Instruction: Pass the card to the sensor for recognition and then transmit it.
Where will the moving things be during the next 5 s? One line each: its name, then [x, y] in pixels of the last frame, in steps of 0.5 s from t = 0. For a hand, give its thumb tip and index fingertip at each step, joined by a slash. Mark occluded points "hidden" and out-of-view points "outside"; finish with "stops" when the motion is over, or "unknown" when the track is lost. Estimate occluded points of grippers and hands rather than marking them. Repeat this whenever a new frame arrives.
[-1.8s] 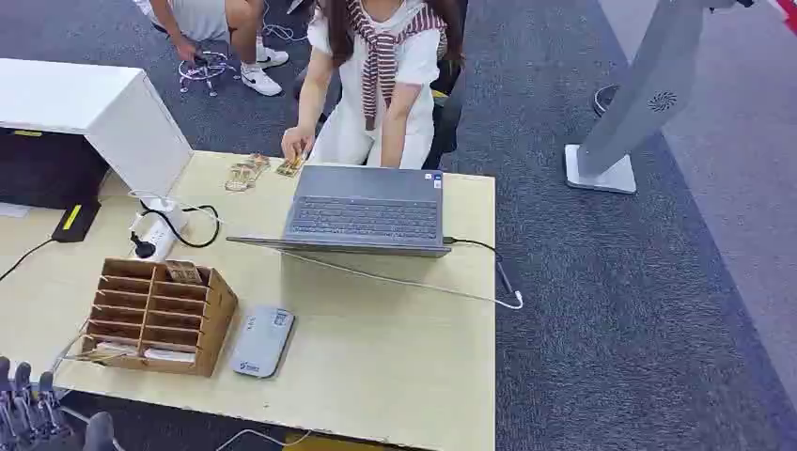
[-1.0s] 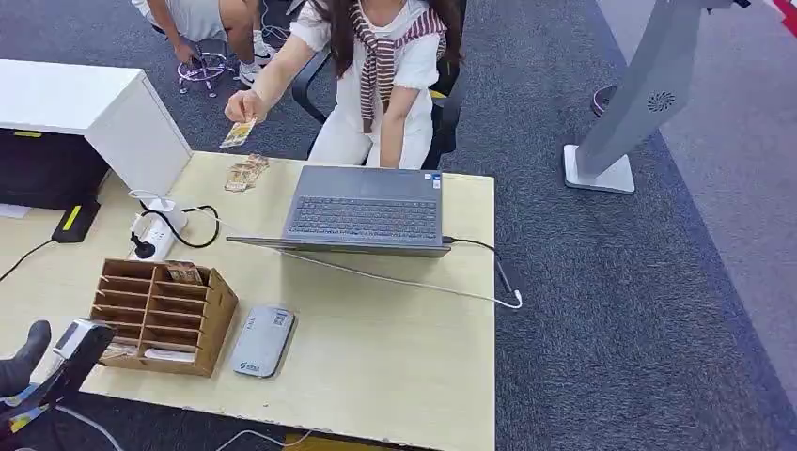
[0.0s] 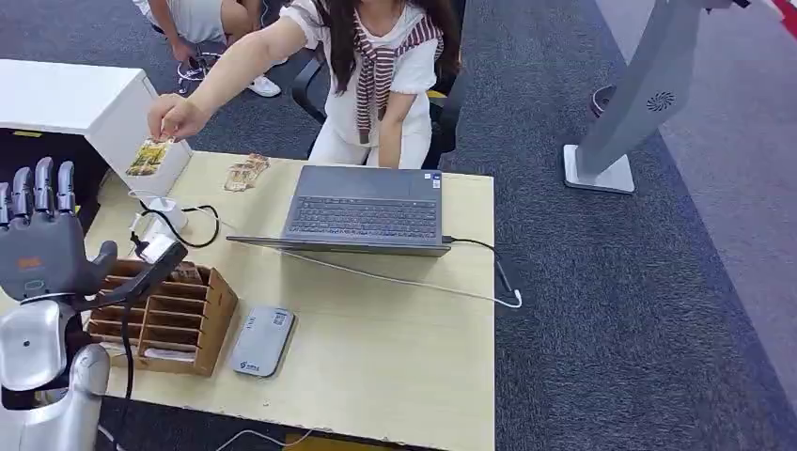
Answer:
yellow picture card: [149, 157] [167, 194] [184, 230] [212, 242] [214, 239] hidden [242, 267] [243, 268] [248, 290] [250, 311] [250, 324]
gray laptop: [357, 214] [357, 214] [357, 214] [357, 214] [357, 214] [359, 213] [380, 205] [387, 201] [387, 201] [393, 205] [401, 211]
five-fingered robot hand: [110, 245]/[66, 163] [151, 248]/[119, 169] [193, 250]/[172, 174] [214, 260]/[199, 186] [214, 245]/[210, 215] [226, 246]/[223, 226] [243, 266]/[240, 252] [248, 273]/[245, 259] [251, 294]/[248, 280] [252, 315]/[249, 302] [252, 328]/[250, 316]
human hand on the left: [168, 135]/[156, 138] [180, 170]/[168, 175] [192, 206]/[181, 212] [217, 214]/[212, 223] [220, 214]/[217, 225] [247, 226]/[242, 241] [282, 218]/[278, 237] [293, 212]/[288, 232] [321, 181]/[309, 200] [344, 166]/[327, 184] [351, 168]/[335, 186]

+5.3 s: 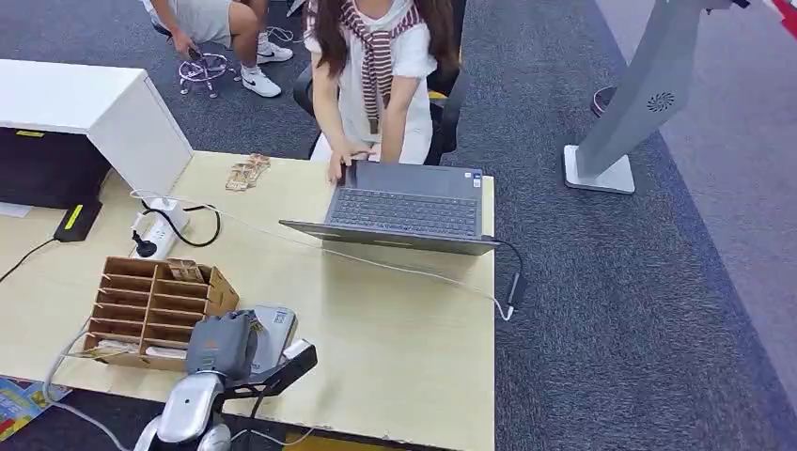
yellow picture card: [250, 325] [230, 267] [193, 206] [148, 156] [168, 158] [177, 151] [219, 161] [238, 168] stops
five-fingered robot hand: [253, 329]/[250, 316] [235, 274]/[232, 259] [198, 214]/[194, 197] [152, 164]/[147, 146] [170, 170]/[164, 148] [183, 182]/[174, 136] [236, 254]/[221, 188] [237, 325]/[221, 251] [191, 384]/[177, 309] [105, 396]/[85, 319] [86, 399]/[60, 322]
human hand on the left: [349, 163]/[335, 182] [335, 154]/[322, 161] [265, 147]/[261, 159] [151, 128]/[158, 153] [170, 141]/[175, 163] [178, 136]/[179, 153] [214, 154]/[209, 165] [278, 156]/[272, 168] [346, 153]/[340, 170] [354, 160]/[341, 183] [350, 155]/[339, 180]

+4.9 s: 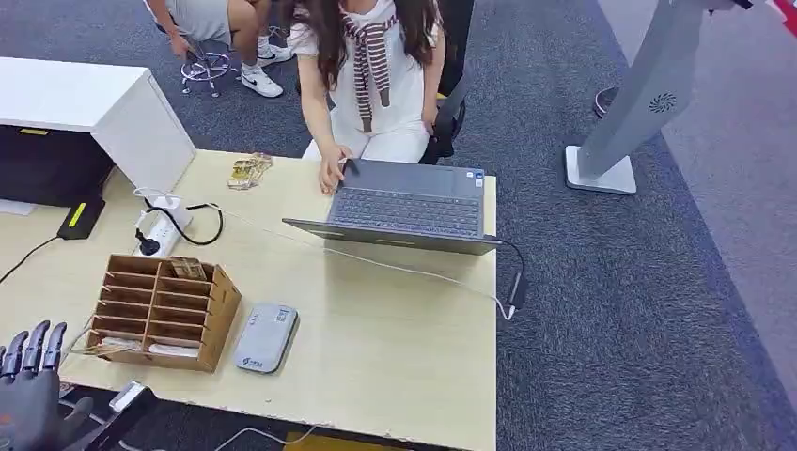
brownish picture card: [97, 355] [97, 355] [97, 355] [97, 355] [97, 355] [97, 355] [99, 353] [108, 342] [107, 339] [113, 319] [121, 294]
five-fingered robot hand: [87, 401]/[61, 324] [83, 389]/[54, 313] [98, 374]/[70, 299] [112, 360]/[86, 285] [112, 360]/[86, 287] [108, 365]/[79, 294] [103, 364]/[79, 304] [91, 346]/[88, 330] [91, 343]/[87, 328] [97, 323]/[93, 309] [106, 299]/[101, 285]
human hand on the left: [351, 156]/[340, 181] [347, 154]/[337, 178] [360, 149]/[349, 168] [372, 143]/[361, 157] [371, 146]/[366, 159] [377, 150]/[370, 161] [382, 154]/[372, 162] [379, 156]/[370, 163] [377, 156]/[368, 163] [370, 157]/[363, 166] [362, 159]/[357, 168]
human hand on the right: [425, 125]/[431, 135] [432, 108]/[437, 115] [407, 127]/[410, 136] [382, 146]/[384, 158] [394, 154]/[391, 166] [396, 157]/[392, 167] stops

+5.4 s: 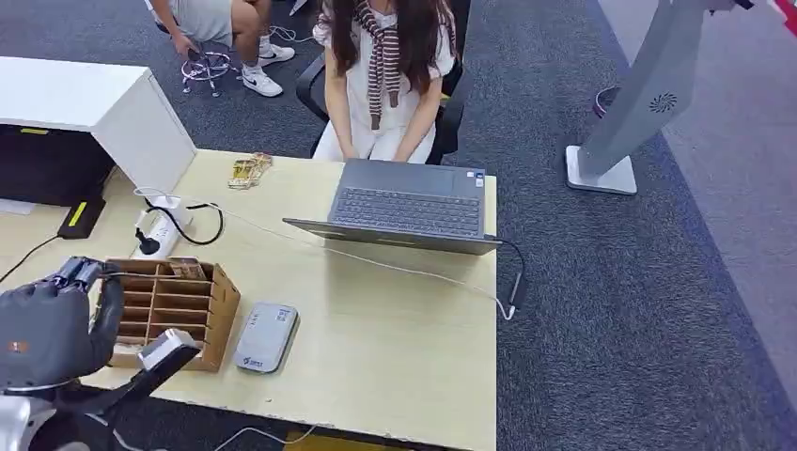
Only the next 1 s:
brownish picture card: [127, 274] [152, 176] [182, 179]
five-fingered robot hand: [112, 279]/[107, 267] [138, 176]/[135, 158] [169, 178]/[167, 159]

